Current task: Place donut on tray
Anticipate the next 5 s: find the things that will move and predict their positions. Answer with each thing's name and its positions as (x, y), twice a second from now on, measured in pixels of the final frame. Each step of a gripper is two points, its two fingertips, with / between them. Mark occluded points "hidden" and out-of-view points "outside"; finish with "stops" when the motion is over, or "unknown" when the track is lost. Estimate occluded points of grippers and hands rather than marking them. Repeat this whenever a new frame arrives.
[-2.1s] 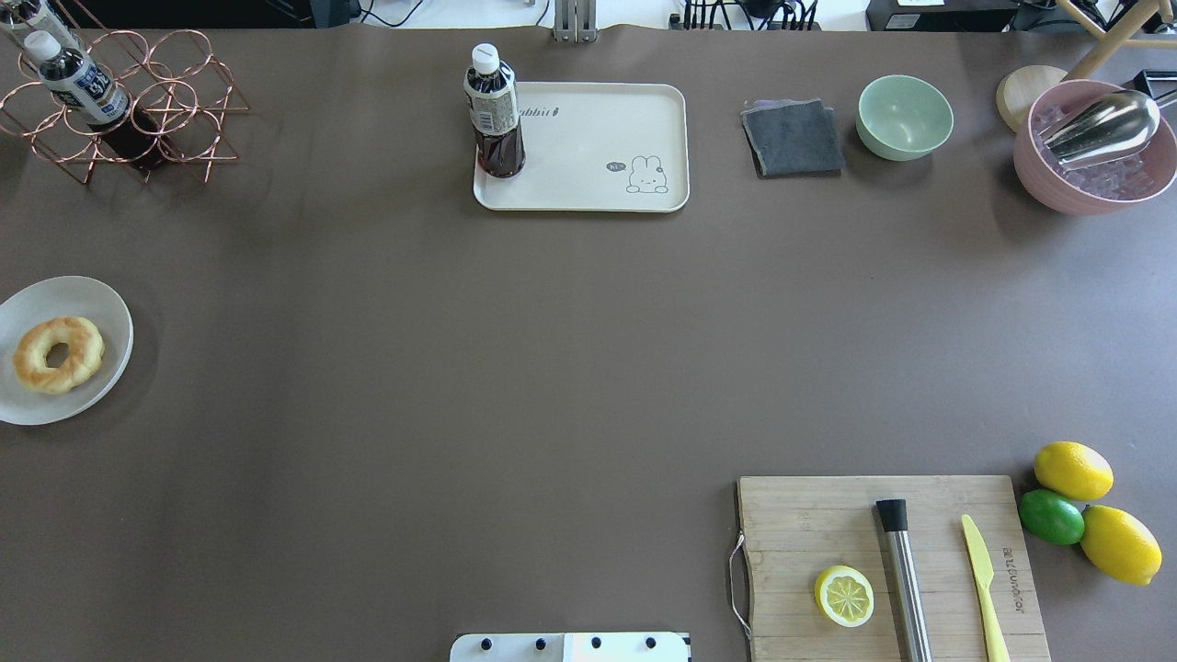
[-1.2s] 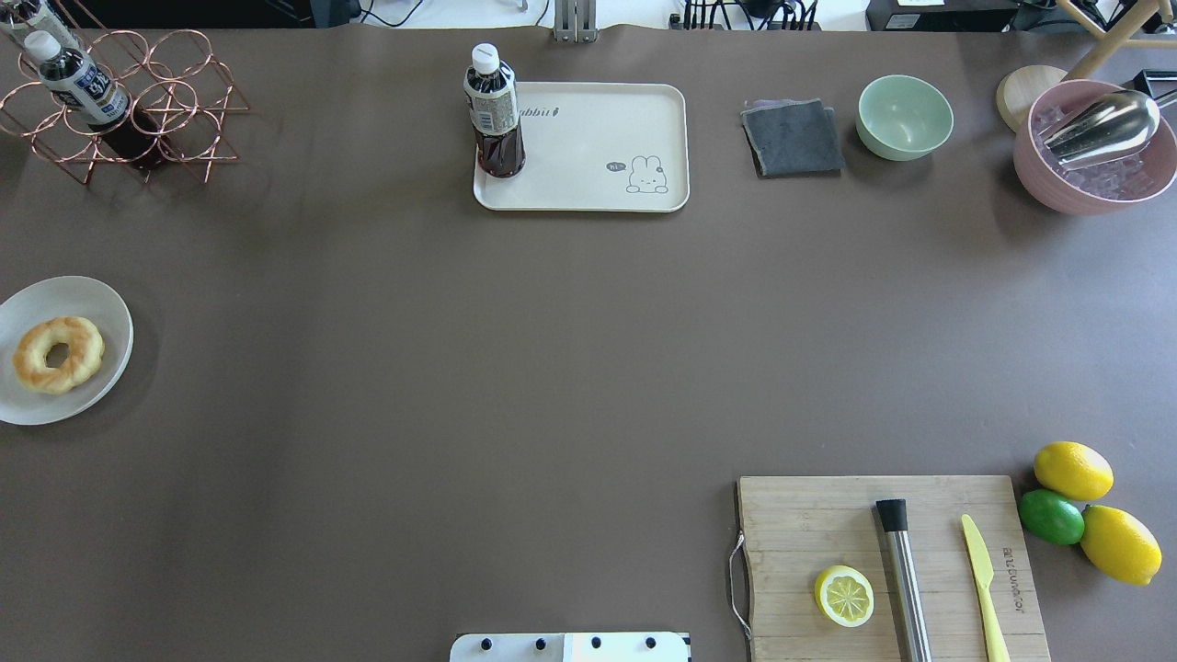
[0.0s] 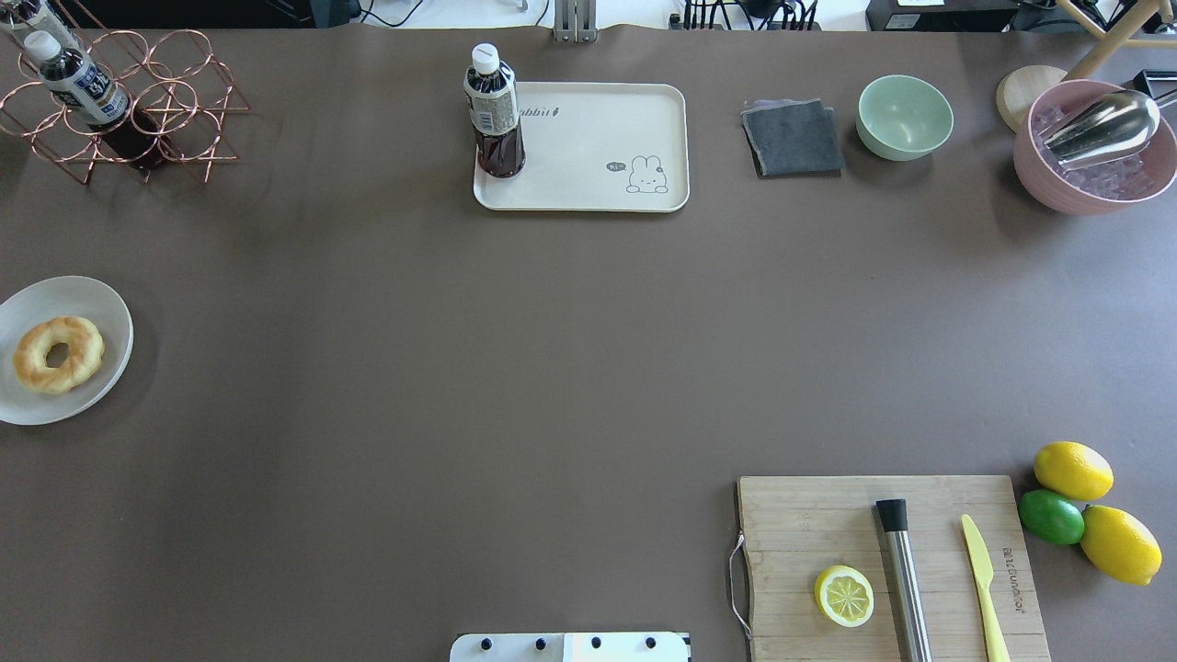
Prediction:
white round plate: (51, 349) (51, 349) (51, 349) (51, 349) (51, 352) (62, 351) (124, 332) (186, 314) (269, 303) (408, 316) (538, 329)
golden ring donut: (59, 355) (59, 355) (59, 355) (59, 355) (58, 358) (70, 357) (132, 337) (195, 318) (278, 307) (417, 320) (546, 333)
robot's left gripper: outside outside outside outside/(2, 326) outside/(10, 345) (7, 342)/(10, 343) (32, 321)/(35, 321) (76, 286)/(78, 285) (186, 317)/(189, 316) (316, 325)/(320, 325) (454, 337)/(458, 337)
robot's right gripper: outside outside outside outside outside outside outside outside outside outside (1012, 231)/(1078, 237)

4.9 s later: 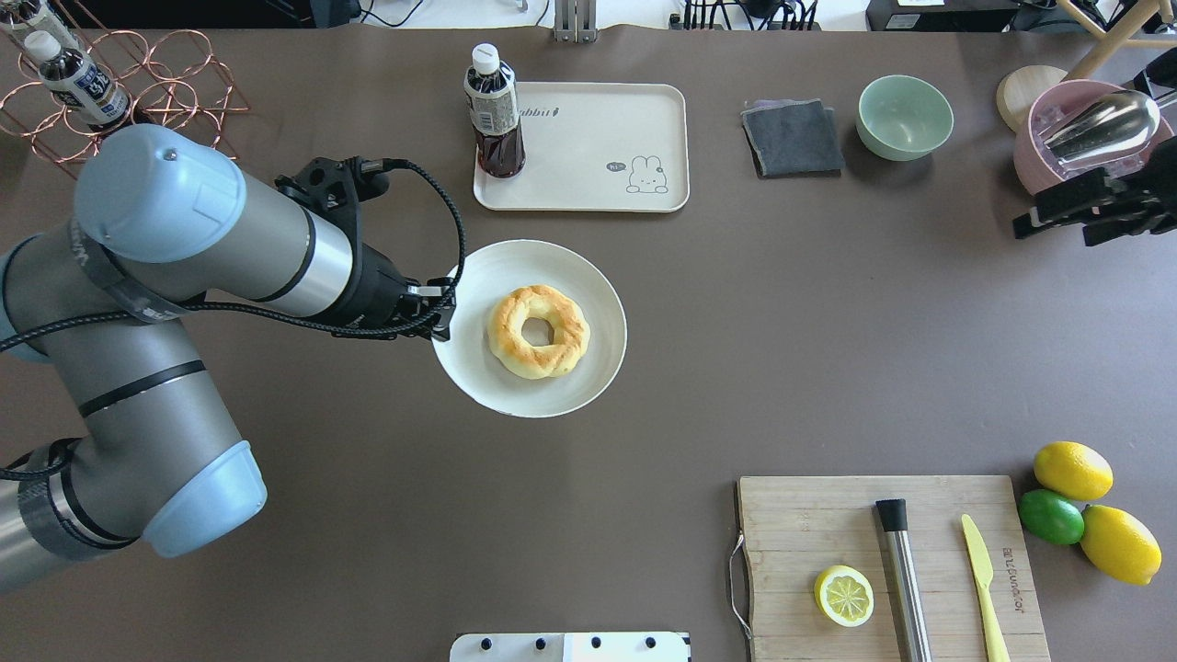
white round plate: (530, 327) (596, 340) (645, 348) (654, 349) (655, 349) (655, 349) (655, 350) (656, 348) (675, 302) (668, 191) (626, 123)
golden ring donut: (537, 331) (604, 343) (652, 350) (661, 351) (662, 351) (662, 351) (663, 351) (665, 348) (682, 303) (675, 196) (632, 129)
robot's left gripper: (440, 333)/(444, 333) (524, 353)/(528, 352) (556, 361)/(560, 360) (564, 363)/(568, 362) (565, 362)/(568, 361) (565, 362)/(569, 361) (564, 363)/(570, 362) (514, 351)/(569, 342) (362, 296)/(437, 291) (191, 278)/(257, 282) (109, 272)/(169, 278)
robot's right gripper: (1039, 229)/(1106, 232) (861, 248)/(929, 266) (741, 290)/(812, 312) (723, 341)/(782, 358) (728, 364)/(761, 374) (732, 368)/(752, 374) (739, 370)/(742, 371) (744, 369)/(747, 370) (755, 346)/(757, 348) (740, 254)/(742, 256) (671, 172)/(672, 174)

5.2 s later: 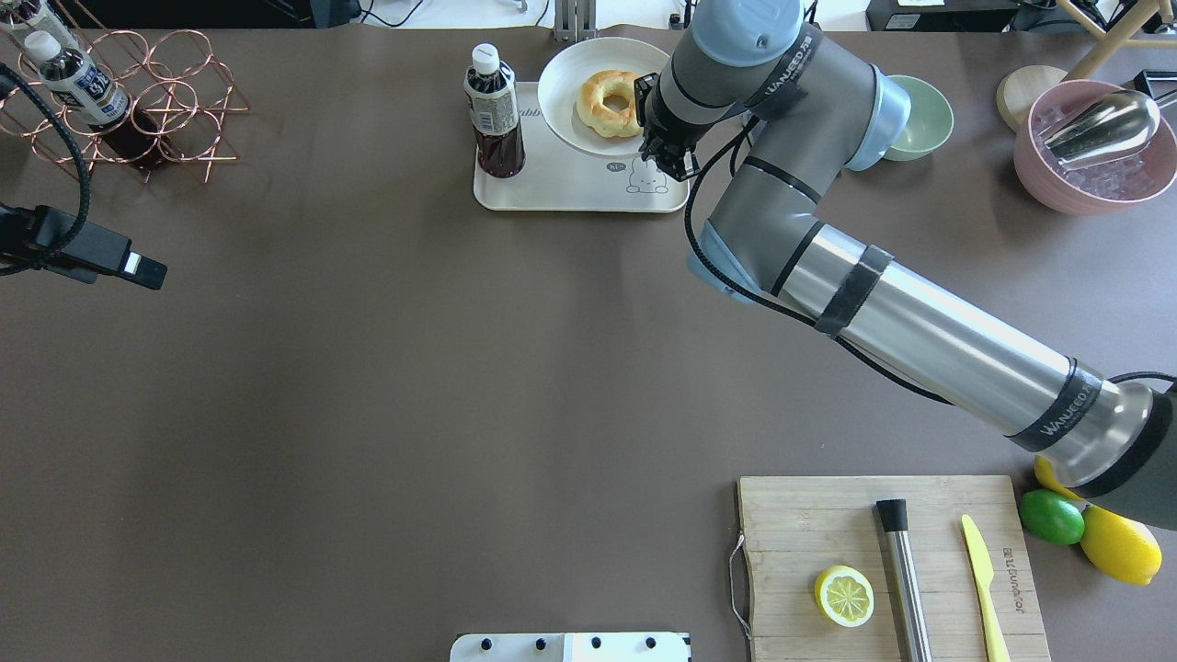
white round plate: (609, 97) (598, 115) (593, 137) stops
golden ring donut: (614, 103) (600, 123) (596, 143) stops
robot's left gripper: (104, 273)/(164, 279) (100, 275)/(160, 281) (100, 275)/(160, 282) (102, 276)/(161, 282) (89, 271)/(148, 280) outside/(32, 273) outside outside outside outside outside
robot's right gripper: (650, 159)/(651, 161) (628, 173)/(628, 175) (623, 193)/(624, 195) (619, 190)/(626, 201) (654, 155)/(694, 200) (813, 158)/(866, 197) (1070, 188)/(1138, 209) outside outside stops

